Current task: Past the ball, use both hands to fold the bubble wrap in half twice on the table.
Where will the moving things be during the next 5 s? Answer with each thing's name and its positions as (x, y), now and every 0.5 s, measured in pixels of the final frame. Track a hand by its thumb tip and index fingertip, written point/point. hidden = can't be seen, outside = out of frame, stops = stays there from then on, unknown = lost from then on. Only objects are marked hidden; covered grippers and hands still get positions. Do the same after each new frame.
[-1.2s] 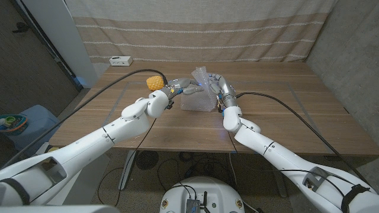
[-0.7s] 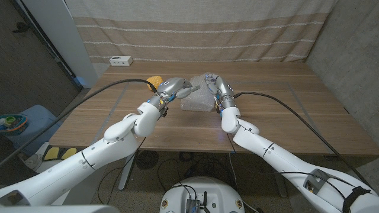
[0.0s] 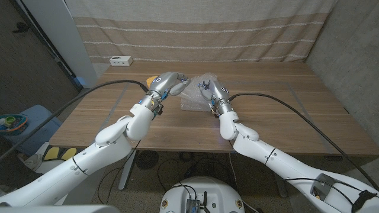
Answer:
clear bubble wrap sheet: (199, 92) (199, 92) (199, 92) (200, 92) (200, 93) (202, 95) (203, 97) stops
left robot hand: (189, 82)/(188, 79) (188, 83)/(188, 81) (191, 90)/(190, 88) (193, 97)/(192, 95) (196, 103)/(193, 100) (198, 104)/(195, 103) (199, 106)/(196, 105) (199, 106)/(196, 104) (200, 106)/(196, 104) stops
right robot hand: (200, 88)/(200, 84) (201, 96)/(199, 89) (201, 101)/(199, 95) (201, 105)/(199, 100) (201, 107)/(200, 102) (202, 97)/(202, 91) (203, 90)/(205, 82) (203, 91)/(209, 84) stops

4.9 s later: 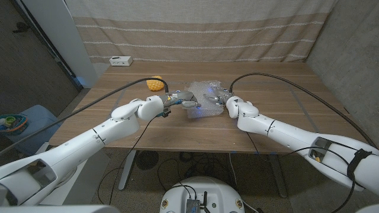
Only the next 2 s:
left robot hand: (201, 105)/(197, 102) (200, 101)/(197, 98) (196, 93)/(194, 88) (189, 80)/(188, 71) (184, 74)/(183, 65)
right robot hand: (204, 95)/(210, 88) (204, 85)/(210, 77) (209, 76)/(214, 68) (218, 67)/(223, 61) (227, 64)/(230, 59)

